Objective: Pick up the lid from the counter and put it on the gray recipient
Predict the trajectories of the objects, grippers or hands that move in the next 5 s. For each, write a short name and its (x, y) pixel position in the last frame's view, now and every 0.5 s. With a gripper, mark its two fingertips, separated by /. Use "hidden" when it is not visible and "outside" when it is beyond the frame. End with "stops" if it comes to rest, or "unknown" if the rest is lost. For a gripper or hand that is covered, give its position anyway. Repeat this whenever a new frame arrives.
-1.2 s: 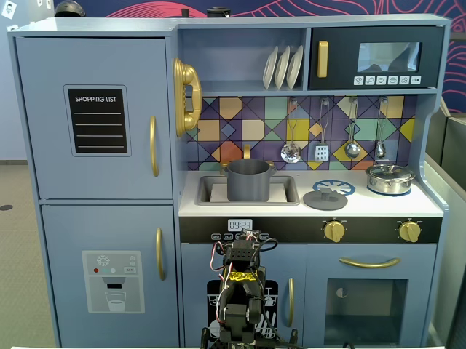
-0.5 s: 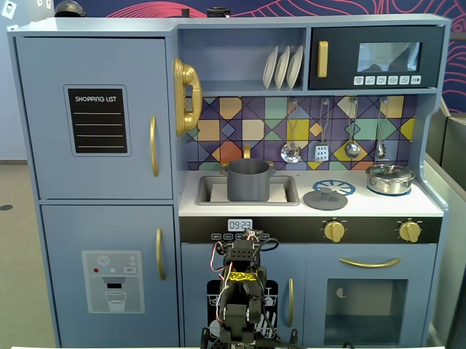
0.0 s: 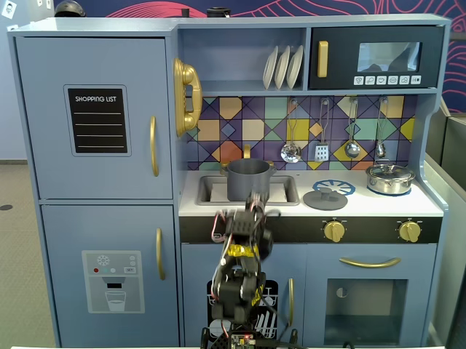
gray pot lid: (325, 199) (325, 199) (325, 199) (325, 199) (325, 199) (325, 199) (318, 182) (309, 161) (267, 151) (257, 158) (250, 164)
black robot gripper: (259, 234)/(252, 233) (293, 202)/(273, 198) (314, 195)/(289, 193) (324, 195)/(302, 194) (331, 196)/(314, 194) (331, 195)/(321, 194) (322, 178)/(314, 177) (312, 157)/(304, 156) (271, 148)/(261, 147) (262, 153)/(252, 153) (255, 158)/(245, 158)

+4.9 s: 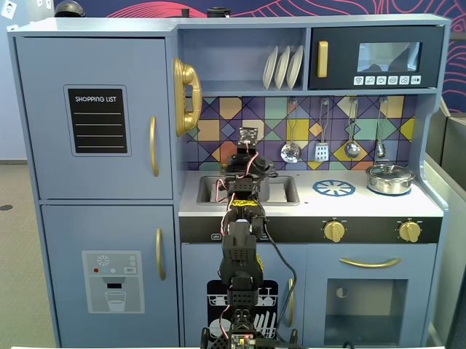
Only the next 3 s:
black robot gripper: (254, 158)/(245, 158) (257, 158)/(244, 159) (260, 159)/(244, 159) (263, 159)/(243, 160) (256, 202)/(244, 202) (251, 240)/(245, 240) (252, 257)/(247, 257)

